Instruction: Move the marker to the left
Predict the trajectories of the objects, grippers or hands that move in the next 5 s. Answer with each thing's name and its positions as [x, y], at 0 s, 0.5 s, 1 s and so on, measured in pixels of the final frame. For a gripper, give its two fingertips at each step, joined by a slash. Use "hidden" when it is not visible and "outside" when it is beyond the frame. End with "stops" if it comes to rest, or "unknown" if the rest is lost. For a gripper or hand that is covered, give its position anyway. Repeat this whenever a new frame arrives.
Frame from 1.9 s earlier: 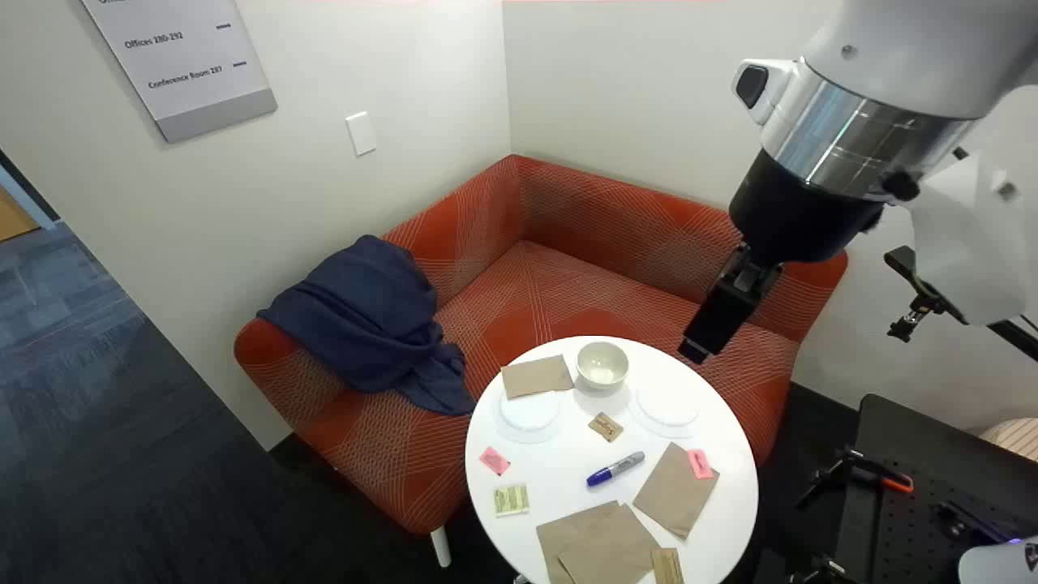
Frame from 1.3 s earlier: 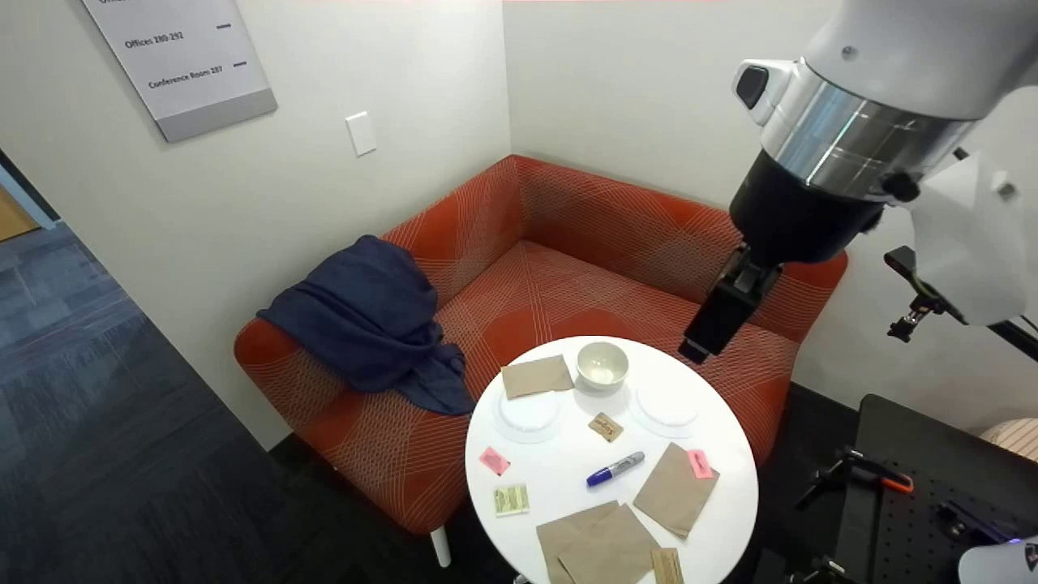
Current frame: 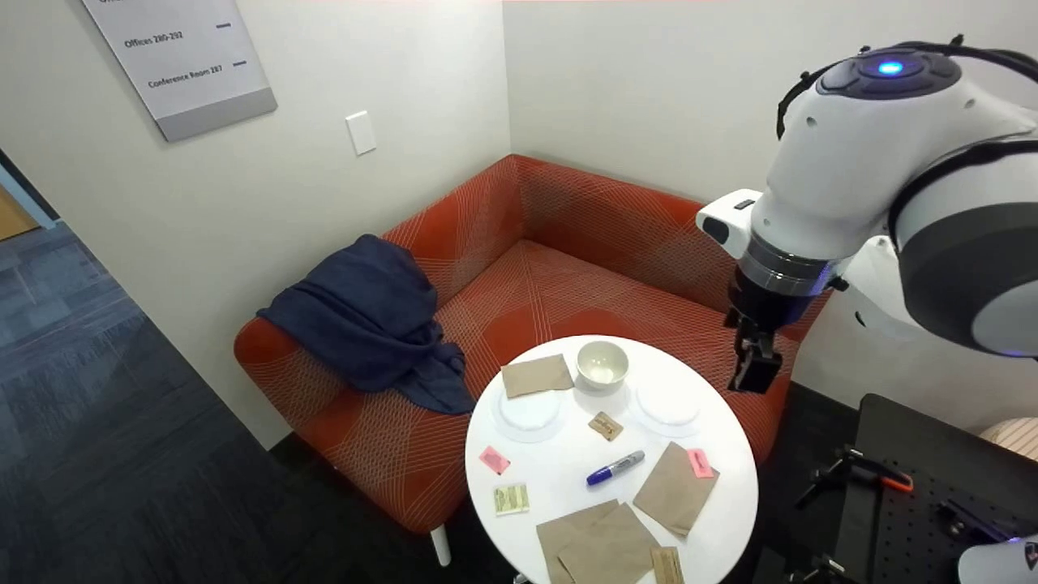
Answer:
gripper: [728, 328]/[733, 386] [713, 350]/[728, 405] [713, 370]/[734, 421] [713, 369]/[734, 421] [691, 384]/[713, 436] [670, 417]/[695, 466] [663, 419]/[687, 463] [641, 421]/[661, 466] [630, 425]/[648, 470] [628, 436]/[645, 481] [621, 442]/[637, 485]

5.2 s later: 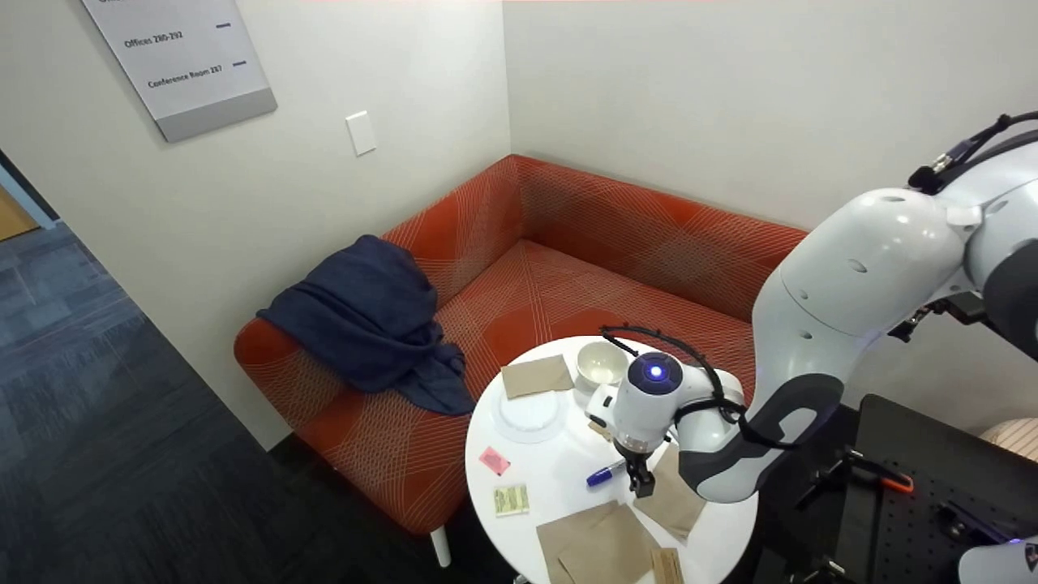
blue-capped gray marker: [615, 469] [615, 469] [615, 469] [612, 466] [607, 463] [597, 453] [589, 455] [576, 463] [561, 472] [546, 480] [542, 483]
gripper: [617, 442]/[633, 485] [609, 446]/[624, 488] [603, 449]/[614, 482] [602, 460]/[606, 471] [597, 459]/[601, 470] [587, 443]/[587, 455] [581, 445]/[577, 455] [572, 452]/[564, 459] [559, 459]/[550, 465] [552, 460]/[540, 468] [553, 454]/[523, 476]

